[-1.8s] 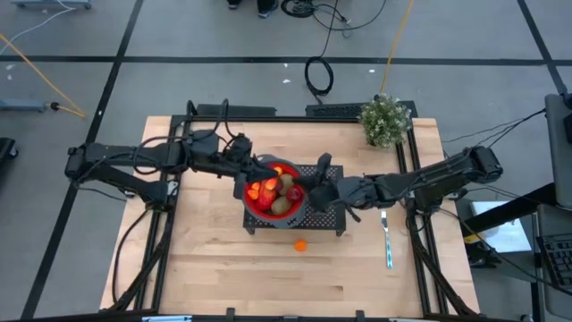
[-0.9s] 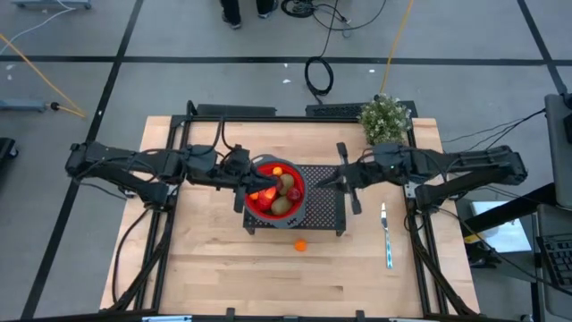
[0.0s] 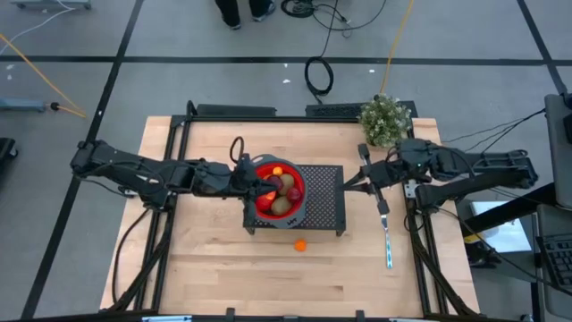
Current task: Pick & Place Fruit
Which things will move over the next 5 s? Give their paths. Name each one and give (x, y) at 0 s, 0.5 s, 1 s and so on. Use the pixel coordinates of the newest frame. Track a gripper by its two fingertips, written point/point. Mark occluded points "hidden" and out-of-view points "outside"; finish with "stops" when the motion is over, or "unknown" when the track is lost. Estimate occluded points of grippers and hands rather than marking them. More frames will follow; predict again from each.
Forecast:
robot's left gripper: (278, 187)/(278, 187) (274, 177)/(274, 177) (271, 170)/(271, 170) (268, 161)/(268, 161) (269, 166)/(269, 166) (268, 171)/(268, 171) (270, 174)/(270, 174) (269, 173)/(270, 174) (267, 168)/(271, 175) (263, 169)/(266, 177) (259, 179)/(260, 182)
robot's right gripper: (339, 188)/(339, 188) (349, 192)/(349, 192) (362, 192)/(362, 192) stops

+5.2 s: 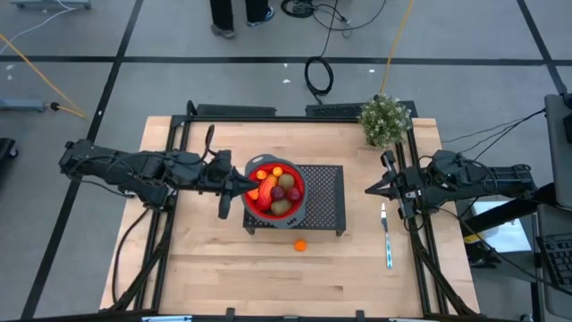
robot's left gripper: (259, 184)/(259, 185) (257, 189)/(257, 190) (248, 189)/(248, 189) (237, 189)/(237, 189) (225, 189)/(225, 189) (222, 190)/(222, 190) (222, 193)/(222, 194) (225, 198)/(225, 198) (225, 202)/(225, 202) stops
robot's right gripper: (365, 191)/(365, 191) (365, 191)/(365, 191) (365, 191)/(365, 191) (364, 188)/(364, 188) (359, 191)/(359, 191) (357, 201)/(357, 201) (344, 215)/(344, 215) (338, 239)/(338, 239) (333, 263)/(333, 263) (335, 286)/(335, 286) (336, 307)/(336, 307)

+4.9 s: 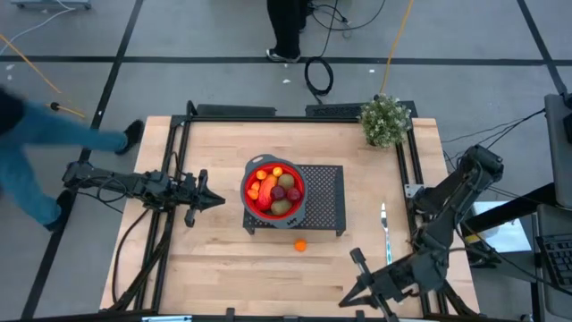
robot's right gripper: (339, 305)/(339, 305) (328, 310)/(328, 310) (312, 303)/(312, 303) (314, 315)/(314, 315) (314, 309)/(314, 309) (315, 304)/(315, 304) (316, 305)/(316, 305) (316, 300)/(316, 300) (314, 297)/(314, 297) (311, 295)/(311, 295) (307, 287)/(307, 287)

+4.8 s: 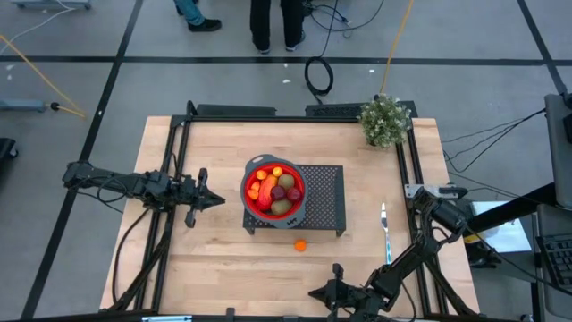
robot's right gripper: (308, 294)/(308, 294) (307, 284)/(307, 284) (306, 278)/(306, 278) (304, 280)/(304, 280) (299, 280)/(299, 280) (298, 283)/(300, 276) (297, 286)/(300, 275) (296, 290)/(299, 278) (302, 292)/(304, 280) (304, 284)/(308, 272) (302, 271)/(307, 261)

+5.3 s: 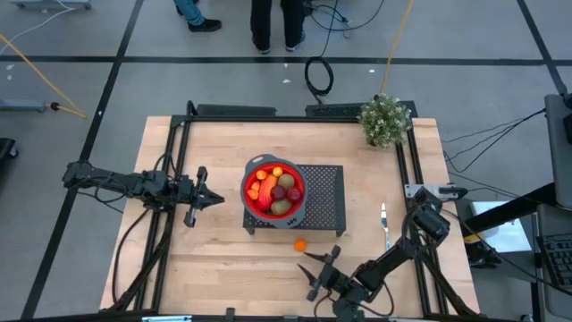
robot's right gripper: (298, 263)/(304, 253) (297, 260)/(303, 250) (293, 256)/(299, 247) (287, 260)/(291, 250) (285, 260)/(290, 250) (287, 257)/(293, 246) (287, 257)/(298, 241) stops

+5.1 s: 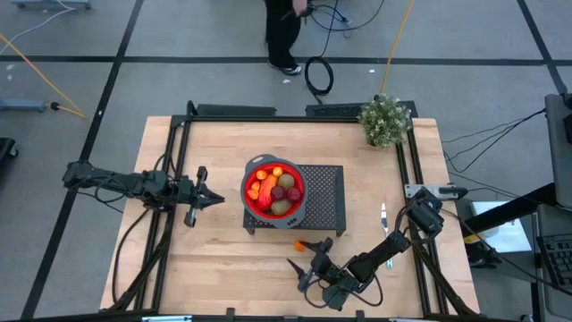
small orange: (300, 245) (300, 245) (300, 245) (300, 245) (299, 246) (296, 249) (296, 249) (297, 248) (295, 249) (293, 256) (294, 257)
robot's right gripper: (287, 258)/(298, 241) (289, 256)/(300, 240) (285, 258)/(295, 241) (284, 255)/(295, 238) (288, 251)/(299, 236) (288, 250)/(299, 235) (286, 251)/(297, 237) (288, 250)/(297, 238) (289, 248)/(294, 241) (283, 257)/(286, 249) (283, 261)/(285, 252)

